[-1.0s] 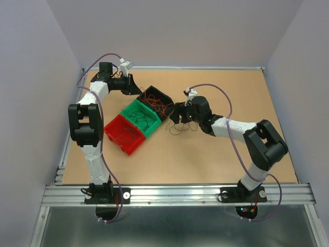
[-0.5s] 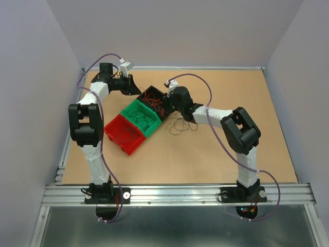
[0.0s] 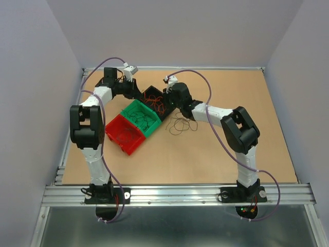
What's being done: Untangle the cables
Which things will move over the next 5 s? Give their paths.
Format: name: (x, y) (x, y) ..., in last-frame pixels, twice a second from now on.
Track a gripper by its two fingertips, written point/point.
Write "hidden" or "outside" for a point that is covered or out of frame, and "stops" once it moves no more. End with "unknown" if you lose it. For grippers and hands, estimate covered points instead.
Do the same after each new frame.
red bin: (124, 134) (123, 134) (119, 136) (119, 136) (119, 136) (119, 136) (119, 136) (119, 136) (121, 135) (122, 134) (143, 127)
green bin: (141, 118) (140, 119) (139, 122) (139, 122) (139, 122) (139, 122) (139, 122) (139, 122) (140, 120) (142, 118) (157, 110)
black bin: (156, 103) (156, 104) (157, 109) (157, 109) (157, 109) (157, 109) (157, 109) (157, 109) (158, 107) (159, 104) (170, 94)
orange cable: (154, 102) (155, 103) (156, 108) (157, 109) (157, 110) (156, 109) (155, 108) (155, 108) (156, 106) (158, 104) (167, 94)
thin dark grey cable: (181, 125) (181, 125) (181, 125) (181, 125) (181, 125) (174, 128) (160, 132) (112, 136) (117, 135) (122, 135) (143, 127)
black cable: (141, 119) (140, 120) (138, 123) (138, 123) (138, 123) (138, 123) (138, 123) (138, 123) (140, 121) (141, 119) (157, 111)
thin grey cable: (125, 135) (124, 136) (120, 137) (120, 137) (120, 137) (120, 137) (120, 137) (120, 137) (122, 136) (123, 136) (144, 128)
robot's left gripper: (143, 96)/(143, 96) (147, 95)/(147, 95) (148, 98)/(148, 98) (158, 103)/(158, 103) (151, 103)/(157, 109) (147, 94)/(156, 101) (110, 78)/(125, 82) (85, 84)/(101, 83) (86, 82)/(102, 83) (90, 84)/(105, 85) (102, 86)/(116, 88)
robot's right gripper: (161, 101)/(161, 101) (160, 105)/(160, 105) (160, 105)/(168, 102) (170, 112)/(181, 110) (176, 125)/(191, 124) (184, 117)/(184, 117) (151, 127)/(151, 127) (113, 130)/(113, 130) (123, 130)/(123, 130) (127, 136)/(127, 136) (148, 127)/(156, 122)

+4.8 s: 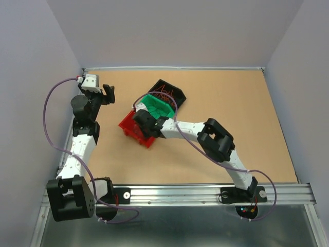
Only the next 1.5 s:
red bin: (140, 128) (147, 126) stops
thin dark grey cable: (140, 128) (148, 126) stops
thin grey cable: (141, 129) (148, 127) stops
robot's left gripper: (98, 85)/(113, 86) (104, 86)/(119, 88) (103, 91)/(119, 94) (99, 90)/(115, 94)
robot's right gripper: (145, 131)/(148, 129) (150, 118)/(164, 110) (192, 110)/(211, 110) (205, 103)/(223, 106)

